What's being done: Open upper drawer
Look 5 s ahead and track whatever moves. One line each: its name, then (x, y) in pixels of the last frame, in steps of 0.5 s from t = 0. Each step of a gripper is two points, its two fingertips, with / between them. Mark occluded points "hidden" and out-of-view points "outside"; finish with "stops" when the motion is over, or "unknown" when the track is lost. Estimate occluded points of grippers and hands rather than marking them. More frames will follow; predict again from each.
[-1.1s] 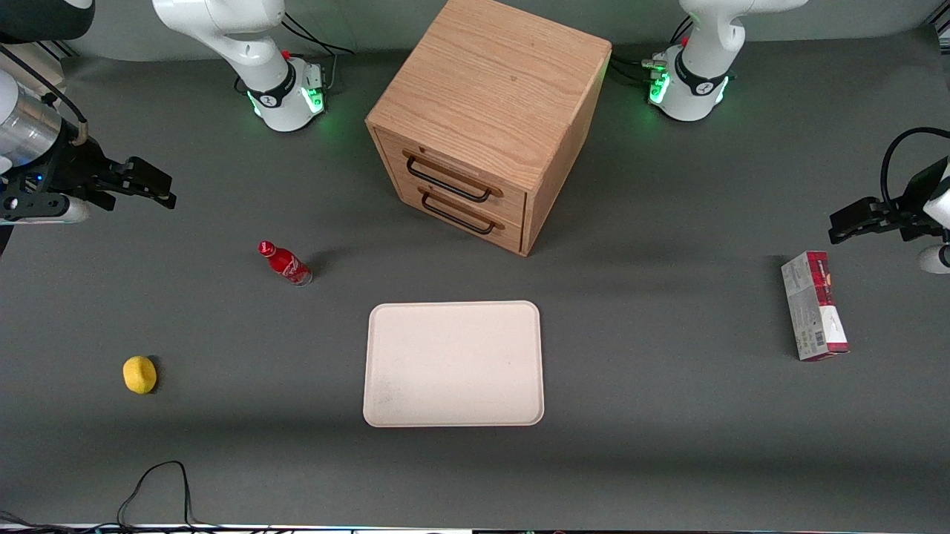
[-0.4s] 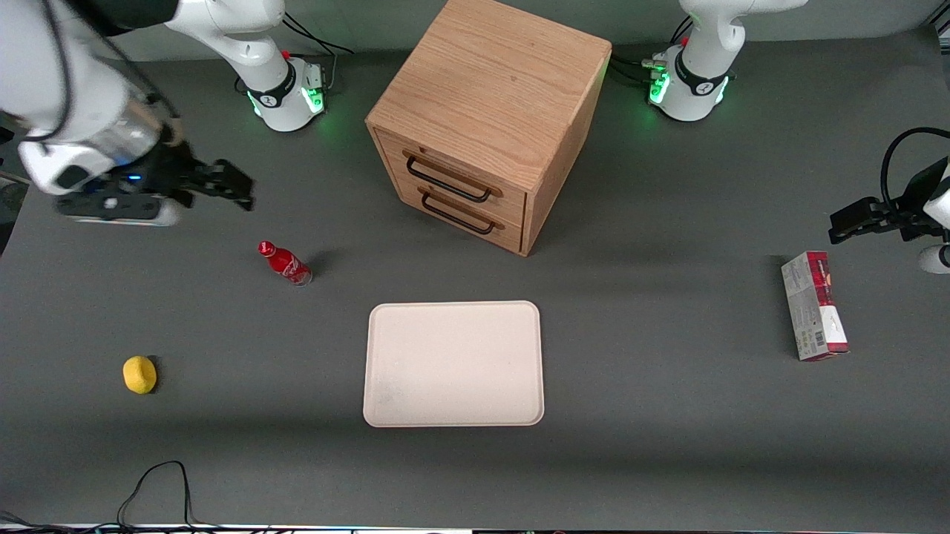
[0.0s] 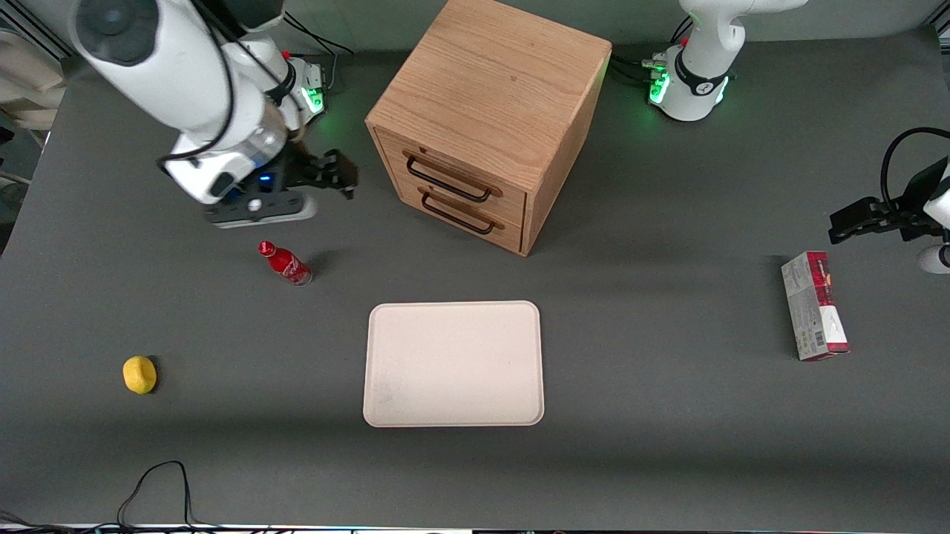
wooden upper drawer with black handle: (479, 125) (479, 125) (479, 125) (479, 125) (479, 125) (479, 125) (478, 126) (462, 156) (444, 190) (427, 220) (425, 224)
gripper: (290, 201)/(345, 195) (385, 182)/(429, 150) (417, 200)/(444, 155) (429, 214)/(450, 170) (431, 217)/(449, 174) (427, 224)/(444, 181) (428, 228)/(443, 185) (403, 262)/(420, 218) (377, 300)/(399, 258) (349, 329)/(376, 288) (305, 345)/(338, 301)

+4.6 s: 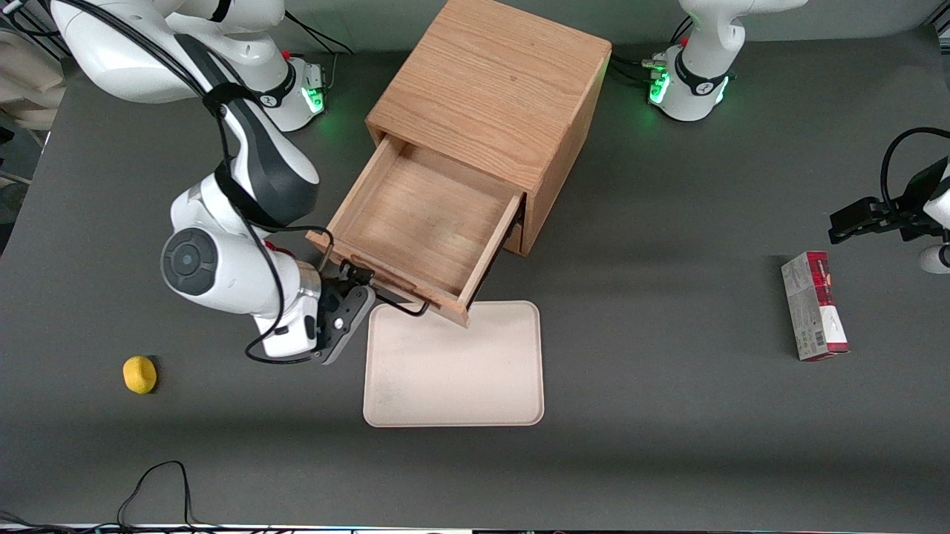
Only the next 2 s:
gripper: (344, 333)/(372, 291) (292, 344)/(327, 301) (150, 289)/(202, 262) (103, 199)/(157, 190) (102, 186)/(157, 184)

